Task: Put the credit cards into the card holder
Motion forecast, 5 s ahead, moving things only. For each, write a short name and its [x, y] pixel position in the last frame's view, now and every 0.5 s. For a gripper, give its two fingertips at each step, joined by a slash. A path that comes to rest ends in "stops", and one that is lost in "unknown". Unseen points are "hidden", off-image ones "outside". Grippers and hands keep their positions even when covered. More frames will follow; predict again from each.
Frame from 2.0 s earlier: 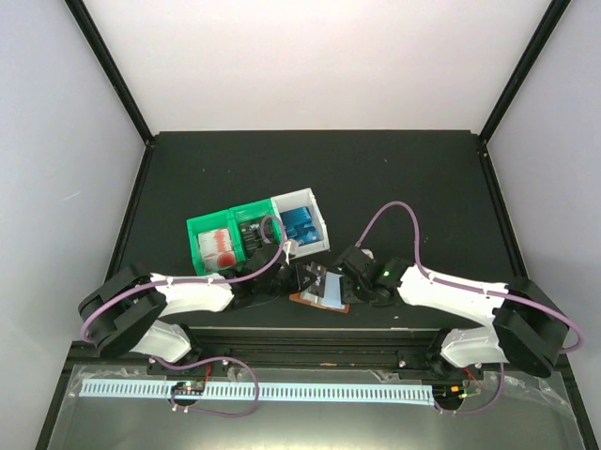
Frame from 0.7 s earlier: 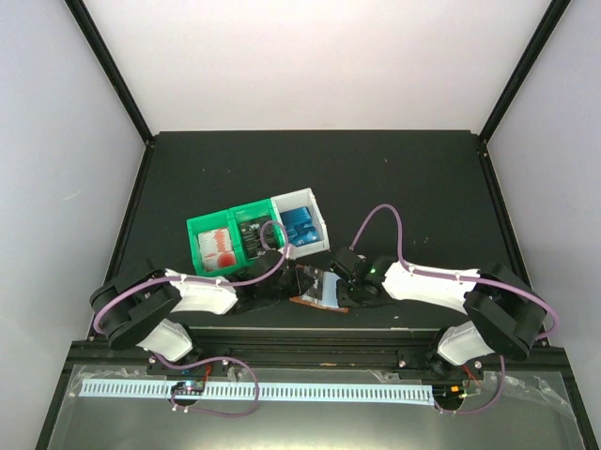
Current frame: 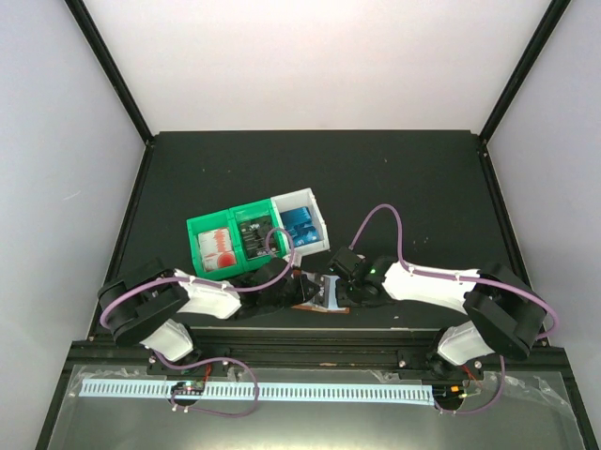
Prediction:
left gripper: [319, 287]/[319, 291] [324, 289]/[324, 293] [325, 290]/[325, 294] [321, 291]/[321, 295] [329, 293]/[329, 297] [323, 293]/[323, 297] [319, 293]/[319, 297] [320, 293]/[320, 297] [318, 293]/[318, 297] [313, 284]/[312, 292] [285, 254]/[282, 267]
right gripper: [337, 286]/[339, 305] [337, 286]/[339, 305] [337, 286]/[339, 305] [337, 286]/[339, 305] [338, 285]/[340, 304] [344, 283]/[345, 302] [341, 285]/[342, 303] [334, 287]/[334, 303] [331, 287]/[330, 302] [326, 287]/[325, 301] [307, 288]/[306, 298]

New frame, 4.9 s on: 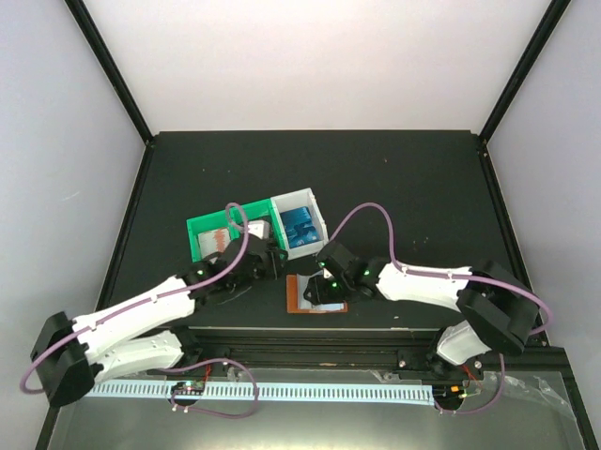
left gripper: [285, 255]/[282, 268] [285, 249]/[281, 262] [286, 242]/[281, 256] [277, 244]/[275, 257] [264, 247]/[268, 261] stops
right gripper: [307, 289]/[306, 298] [305, 285]/[307, 294] [304, 280]/[308, 291] [317, 279]/[322, 290] [334, 279]/[340, 291] stops

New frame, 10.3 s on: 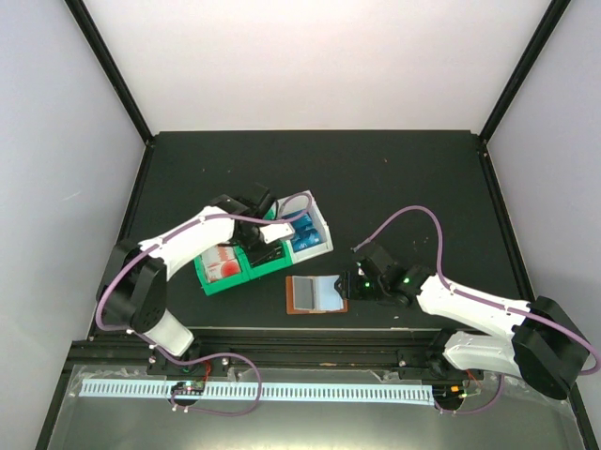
left gripper: [258, 245]/[261, 250] [254, 214]/[255, 218] [248, 206]/[248, 209] [244, 204]/[244, 207] [244, 204]/[244, 207] [244, 204]/[244, 207] [245, 206]/[245, 209] [246, 209]/[246, 212] [247, 212]/[247, 215] [248, 211]/[248, 214] [242, 207]/[242, 210]
right gripper: [335, 282]/[341, 293] [297, 243]/[303, 256] [267, 218]/[271, 228] [249, 206]/[252, 213] [249, 205]/[252, 212] [252, 199]/[253, 204] [256, 198]/[256, 202] [256, 200]/[257, 204] [256, 202]/[257, 205] [257, 202]/[258, 205] [265, 200]/[266, 203]

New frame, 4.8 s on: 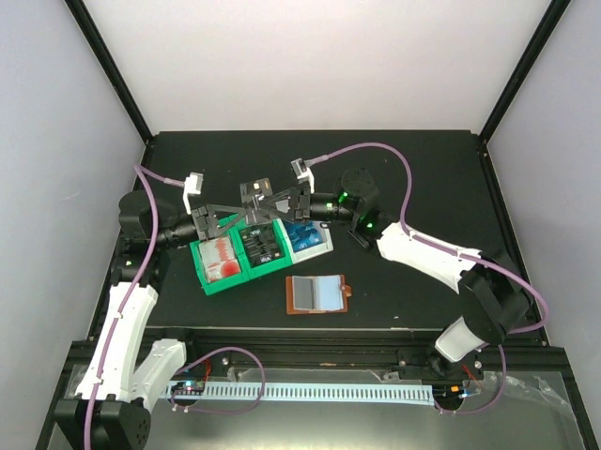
black credit card: [255, 202] [237, 194] [227, 205] [234, 218] [252, 233] [287, 264] [307, 290] [309, 292] [311, 293] [312, 295] [318, 297]
black credit card: [260, 201] [277, 200] [266, 233] [261, 241] [261, 244] hidden [260, 242] stops
left gripper: [248, 210]/[248, 213] [232, 202]/[232, 204] [223, 213]/[223, 215] [230, 224]/[230, 227] [247, 237]/[247, 240] [282, 266]/[282, 270] [302, 292]/[302, 296] [306, 295]/[306, 299] [308, 294]/[308, 298] [308, 297]/[308, 301] [315, 297]/[315, 301]
right gripper: [259, 201]/[260, 203] [276, 200]/[277, 203] [262, 231]/[263, 235] [253, 239]/[256, 247] [264, 245]/[267, 260] [325, 270]/[327, 286] [330, 289]/[335, 307] stops

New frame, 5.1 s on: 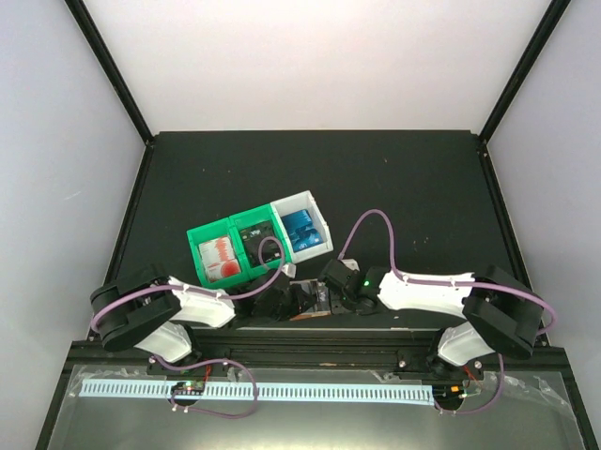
left gripper: [316, 297]/[316, 301] [320, 295]/[320, 299] [320, 298]/[320, 301] [325, 277]/[321, 286] [330, 241]/[319, 258] [324, 231]/[313, 246] [313, 231]/[305, 241] stops
right gripper: [330, 292]/[333, 311] [334, 292]/[337, 311] [332, 293]/[335, 312] [339, 289]/[342, 308] [353, 282]/[354, 300] stops

